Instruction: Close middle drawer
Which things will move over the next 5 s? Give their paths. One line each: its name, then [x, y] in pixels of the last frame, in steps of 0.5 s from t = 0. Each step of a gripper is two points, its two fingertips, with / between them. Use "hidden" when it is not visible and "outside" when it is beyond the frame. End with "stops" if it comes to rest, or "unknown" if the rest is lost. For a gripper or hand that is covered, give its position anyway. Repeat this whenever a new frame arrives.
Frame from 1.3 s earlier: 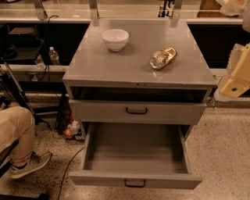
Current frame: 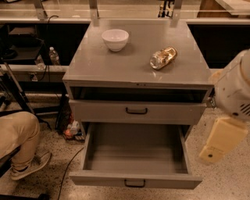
robot gripper with yellow fingers: [204, 161]/[201, 131] [195, 172]/[192, 159] [187, 179]/[185, 172] [180, 184]/[178, 178] [173, 190]/[172, 186] [176, 189]/[174, 184] [178, 187]/[177, 183] [179, 190]/[177, 186] [176, 193]/[174, 189] [172, 192]/[170, 188] [170, 190]/[167, 185]

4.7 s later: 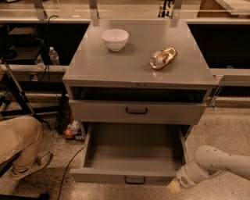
gray drawer with black handle: [136, 152] [136, 150] [136, 147] [136, 145] [136, 143] [136, 140] [136, 137] [136, 134] [136, 131] [135, 128] [135, 125]
robot gripper with yellow fingers: [171, 192]/[168, 187] [169, 189]/[167, 184] [168, 185]/[165, 181] [166, 182]/[164, 178] [165, 178]/[162, 174] [164, 172]/[161, 168] [162, 166]/[160, 162] [161, 161]/[159, 157] [161, 158]/[159, 154] [160, 154]/[158, 150] [157, 149]/[155, 145]

